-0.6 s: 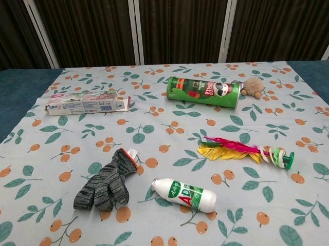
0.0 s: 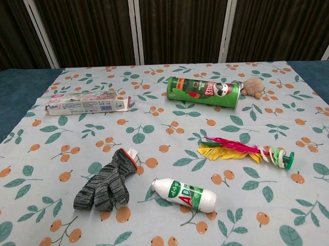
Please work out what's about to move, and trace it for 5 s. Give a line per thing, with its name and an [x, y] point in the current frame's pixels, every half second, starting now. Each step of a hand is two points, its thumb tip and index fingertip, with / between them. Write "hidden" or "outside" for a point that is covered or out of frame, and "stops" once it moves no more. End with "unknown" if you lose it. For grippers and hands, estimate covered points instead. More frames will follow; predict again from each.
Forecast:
colorful feather shuttlecock: [245, 152] [245, 152] [245, 152] [245, 152] [245, 152] [245, 152] [245, 152] [242, 130] [248, 89] [269, 94] [281, 95]
right robot hand: outside outside [287, 131]/[276, 103] [263, 139]/[255, 116] [227, 150]/[226, 135] [212, 148]/[214, 140] [211, 141]/[213, 138] [224, 110]/[221, 102] [262, 74]/[262, 55] [281, 76]/[282, 58] [296, 77]/[296, 59]

